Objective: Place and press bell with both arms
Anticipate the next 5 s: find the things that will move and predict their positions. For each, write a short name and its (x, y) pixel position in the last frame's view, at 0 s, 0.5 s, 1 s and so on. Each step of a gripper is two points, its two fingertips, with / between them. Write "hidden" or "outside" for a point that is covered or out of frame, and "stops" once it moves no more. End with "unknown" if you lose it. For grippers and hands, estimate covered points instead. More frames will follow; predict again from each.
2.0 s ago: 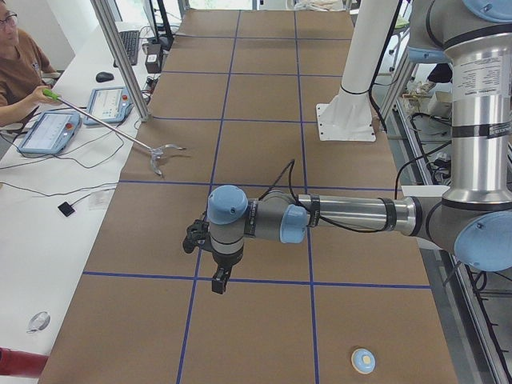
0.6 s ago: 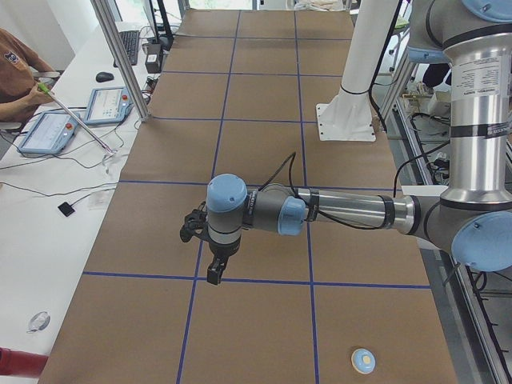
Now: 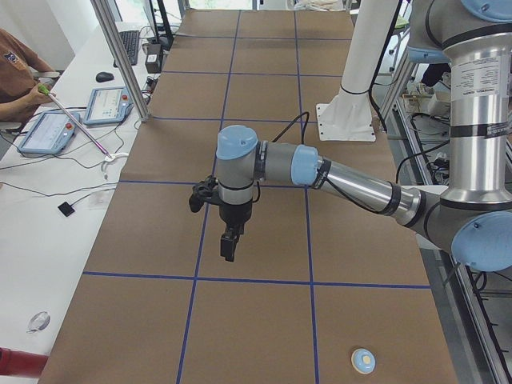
robot's left gripper: (230, 260)/(240, 235) (254, 233)/(252, 211) (283, 224)/(268, 206) (298, 224)/(274, 214) (323, 242)/(292, 240) (348, 263)/(315, 267) (359, 278)/(326, 283) (360, 289)/(327, 293) (362, 313)/(329, 316) (361, 326)/(329, 327) (366, 323)/(336, 324)

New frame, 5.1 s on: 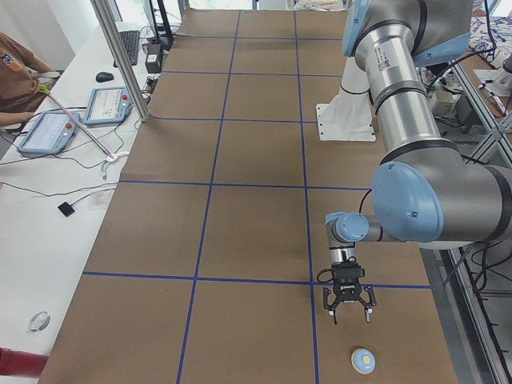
blue bell with cream button: (363, 361) (363, 361) (363, 361) (363, 361) (363, 361) (364, 362) (365, 362) (367, 362) (370, 366) (376, 361) (385, 348)
robot's left gripper: (366, 323)/(337, 324) (368, 338)/(338, 339) (371, 346)/(341, 348) (372, 350)/(343, 353) (373, 358)/(343, 360) (374, 359)/(345, 362) (378, 360)/(349, 363) (379, 362)/(356, 366) (381, 365)/(360, 367) (386, 370)/(365, 374) (396, 357)/(374, 361)

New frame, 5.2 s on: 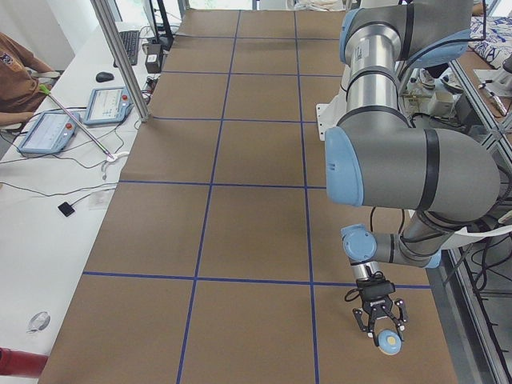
blue bell with cream button: (389, 342) (392, 312) (393, 291) (394, 275) (395, 260) (390, 243) (374, 221) (352, 197) (331, 174) (309, 153) (287, 135)
robot's left gripper: (400, 342)/(378, 346) (404, 308)/(381, 312) (407, 290)/(386, 295) (408, 279)/(388, 285) (405, 259)/(386, 264) (402, 241)/(383, 246) (385, 223)/(368, 227) (360, 197)/(344, 200) (339, 172)/(323, 174) (315, 148)/(300, 148) (295, 139)/(281, 135)

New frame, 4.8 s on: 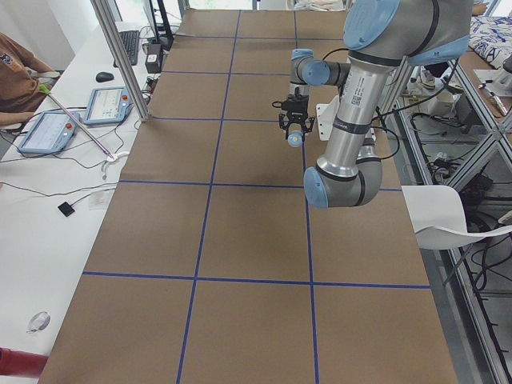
blue bell with cream button: (295, 139) (272, 127) (250, 116) (245, 114) (240, 112) (239, 110) (241, 108) (242, 108) (243, 107) (244, 110) (246, 111)
robot's left gripper: (301, 141)/(287, 139) (282, 136)/(271, 129) (250, 122)/(247, 113) (240, 118)/(242, 108) (236, 116)/(240, 108) (235, 117)/(240, 108) (238, 113)/(243, 104) (239, 112)/(244, 104) (239, 112)/(244, 103) (239, 112)/(246, 100) (234, 105)/(241, 92)

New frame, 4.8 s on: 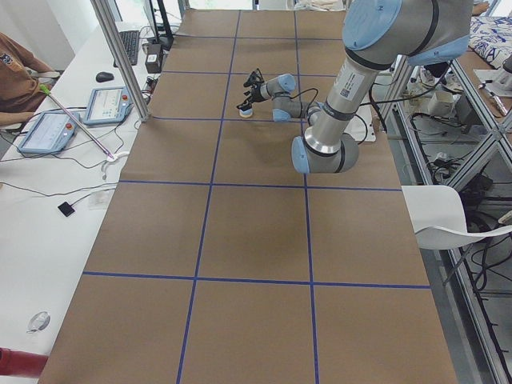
robot's left gripper: (238, 107)/(245, 95) (225, 106)/(232, 94) (210, 117)/(218, 106) (197, 146)/(209, 135) (181, 182)/(197, 170) (173, 202)/(193, 189) (173, 207)/(192, 193) stops
robot's right gripper: (258, 5)/outside (249, 8)/(251, 3) (238, 21)/(241, 15) (236, 42)/(241, 35) (241, 64)/(245, 57) (243, 78)/(246, 73) (244, 91)/(244, 91) (243, 100)/(243, 100) stops

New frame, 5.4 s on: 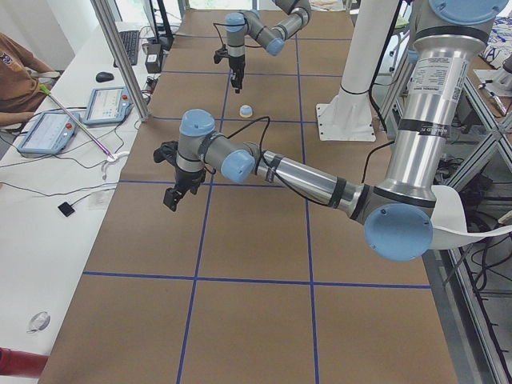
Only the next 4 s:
robot's left gripper: (174, 209)/(193, 194) (178, 222)/(196, 204) (189, 266)/(206, 242) (199, 291)/(216, 265) (203, 294)/(218, 266) (205, 289)/(218, 261) (209, 292)/(221, 264) stops
robot's right gripper: (238, 92)/(241, 88) (240, 59)/(243, 50) (245, 29)/(244, 20) (249, 12)/(248, 4) (250, 10)/(251, 2) (259, 10)/(259, 4) stops

